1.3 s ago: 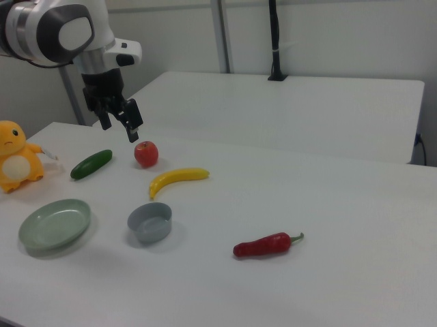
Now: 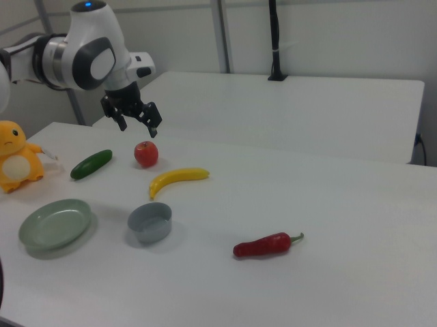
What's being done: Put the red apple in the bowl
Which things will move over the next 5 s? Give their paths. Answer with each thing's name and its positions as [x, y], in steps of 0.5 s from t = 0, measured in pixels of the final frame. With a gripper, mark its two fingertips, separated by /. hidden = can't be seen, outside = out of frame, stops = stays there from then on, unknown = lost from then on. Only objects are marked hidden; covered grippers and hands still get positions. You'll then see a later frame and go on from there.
red apple: [146, 154] [146, 154] [146, 154] [146, 154] [146, 154] [147, 154] [148, 152] [142, 140] [127, 161] [133, 180] [142, 199]
gripper: [154, 135]/[127, 129] [154, 134]/[128, 133] [160, 136]/[136, 137] [155, 142]/[131, 142] [158, 142]/[135, 144] [159, 146]/[137, 148] [157, 146]/[139, 148] [151, 132]/[133, 135] [138, 151]/[117, 154] [154, 180]/[133, 182] [157, 199]/[135, 200]

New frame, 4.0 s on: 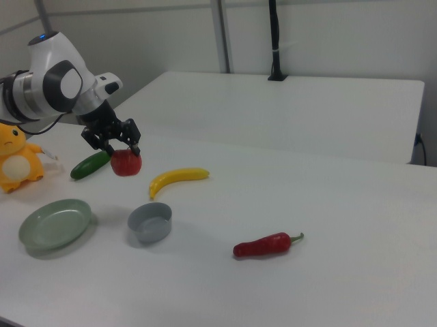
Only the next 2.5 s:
red apple: [126, 162] [134, 181] [142, 201] [149, 216] stops
gripper: [138, 153]/[117, 156] [154, 182]/[133, 185] [158, 199]/[135, 200] [159, 196]/[130, 199] [150, 149]/[122, 143] [147, 138]/[117, 127]

